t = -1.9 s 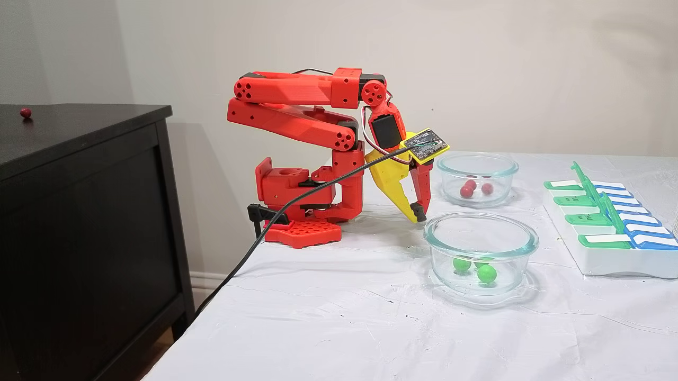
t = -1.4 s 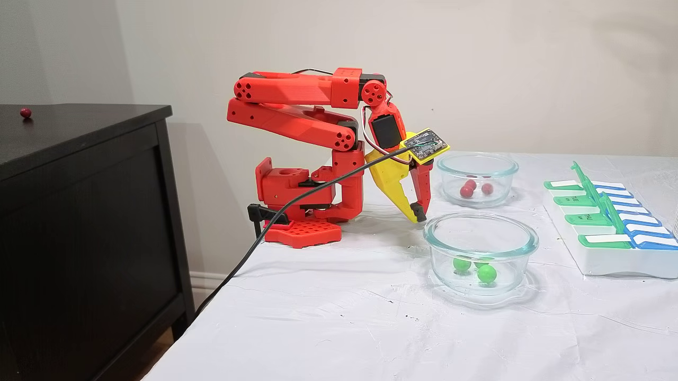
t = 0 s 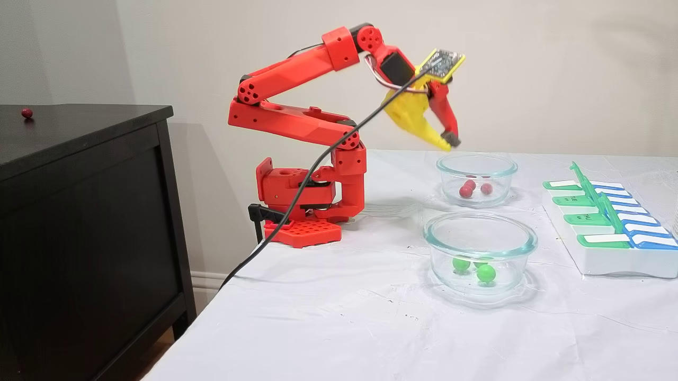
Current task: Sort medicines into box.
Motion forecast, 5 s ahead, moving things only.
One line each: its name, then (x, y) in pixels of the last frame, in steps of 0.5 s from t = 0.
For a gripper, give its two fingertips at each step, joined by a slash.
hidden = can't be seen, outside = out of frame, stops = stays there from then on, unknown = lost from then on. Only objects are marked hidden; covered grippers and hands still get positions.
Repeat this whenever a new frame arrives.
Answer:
yellow and red gripper: (449, 150)/(457, 145) (458, 148)/(466, 144) (466, 146)/(475, 142) (472, 149)/(483, 145) (465, 162)/(480, 159) (457, 174)/(475, 170) (454, 181)/(474, 175) (455, 184)/(475, 178) (459, 188)/(480, 182) (460, 189)/(476, 185) (457, 178)/(470, 175)

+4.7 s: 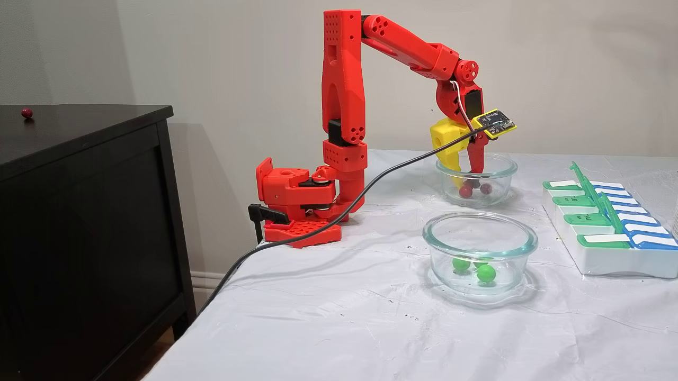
red ball: (467, 185) (461, 166) (514, 140) (543, 156) (554, 173) (558, 189) hidden hidden hidden hidden hidden
yellow and red gripper: (460, 189)/(474, 186) (454, 170)/(467, 167) (508, 145)/(522, 138) (536, 161)/(551, 153) (546, 179)/(562, 171) (553, 186)/(574, 175) (542, 179)/(559, 171) (519, 172)/(528, 169) (494, 173)/(502, 168) (474, 176)/(483, 168) (478, 186)/(488, 174)

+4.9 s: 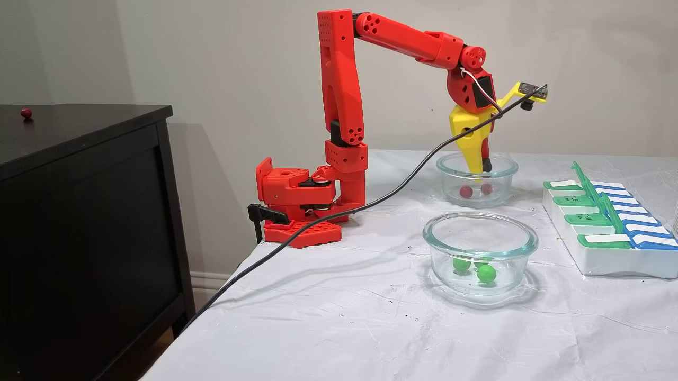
red ball: (486, 188) (486, 188) (489, 188) (484, 181) (507, 143) (527, 150) (544, 170) (555, 185) (568, 197) (577, 196) hidden
red ball: (465, 192) (465, 192) (465, 192) (456, 190) (461, 184) (469, 182) (476, 182) (484, 182) stops
yellow and red gripper: (478, 184)/(487, 173) (481, 194)/(488, 181) (486, 196)/(491, 187) (480, 188)/(488, 180) (502, 152)/(513, 142) (521, 158)/(534, 149) (538, 177)/(552, 170) (548, 193)/(564, 186) (560, 204)/(576, 198) (569, 203)/(587, 197) (555, 187)/(568, 183)

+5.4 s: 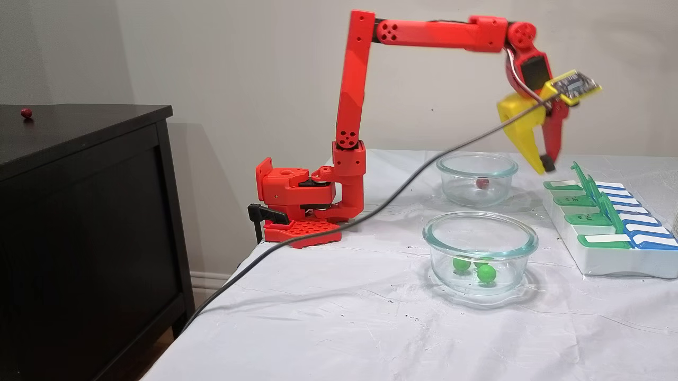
red ball: (482, 183) (482, 183) (482, 183) (480, 183) (472, 182) (465, 182) (459, 183) (454, 184) (457, 184) (486, 170) (526, 149)
yellow and red gripper: (542, 174)/(551, 170) (483, 165)/(501, 160) (466, 181)/(491, 176) (456, 188)/(488, 182) (456, 187)/(487, 182) (455, 186)/(483, 182) (451, 187)/(475, 183) (447, 187)/(467, 184) (451, 188)/(466, 184) (479, 175)/(493, 170) (519, 155)/(534, 149)

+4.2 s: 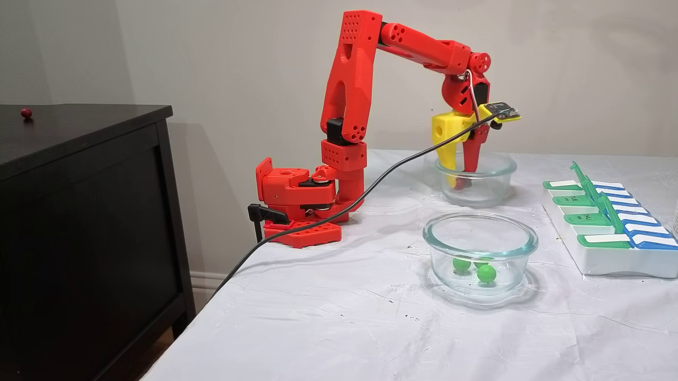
red ball: (459, 184) (499, 163) (539, 142) (556, 180) (574, 204) (592, 208) hidden hidden hidden hidden hidden
yellow and red gripper: (452, 188)/(466, 184) (492, 168)/(507, 163) (532, 148)/(548, 142) (549, 186)/(565, 179) (567, 210)/(583, 202) (584, 215)/(601, 206) (577, 220)/(603, 207) (548, 195)/(557, 192) (503, 196)/(515, 195) (485, 221)/(508, 220) (474, 238)/(504, 238)

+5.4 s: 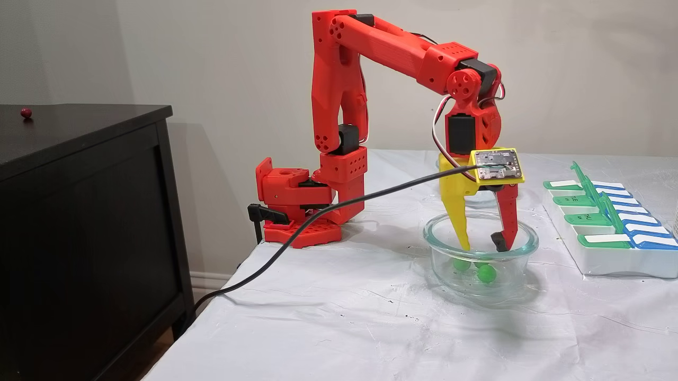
green ball: (481, 260) (481, 260) (481, 260) (481, 260) (504, 226) (540, 146) (548, 161) (557, 177) (560, 179) hidden hidden
green ball: (461, 264) (461, 264) (447, 265) stops
yellow and red gripper: (467, 251)/(501, 251) (469, 255)/(503, 253) (466, 268)/(501, 267) (471, 264)/(490, 262) (495, 235)/(514, 230) (534, 160)/(551, 145) (543, 173)/(558, 159) (551, 187)/(565, 174) (556, 189)/(569, 176) (557, 192)/(574, 173) (545, 181)/(557, 169)

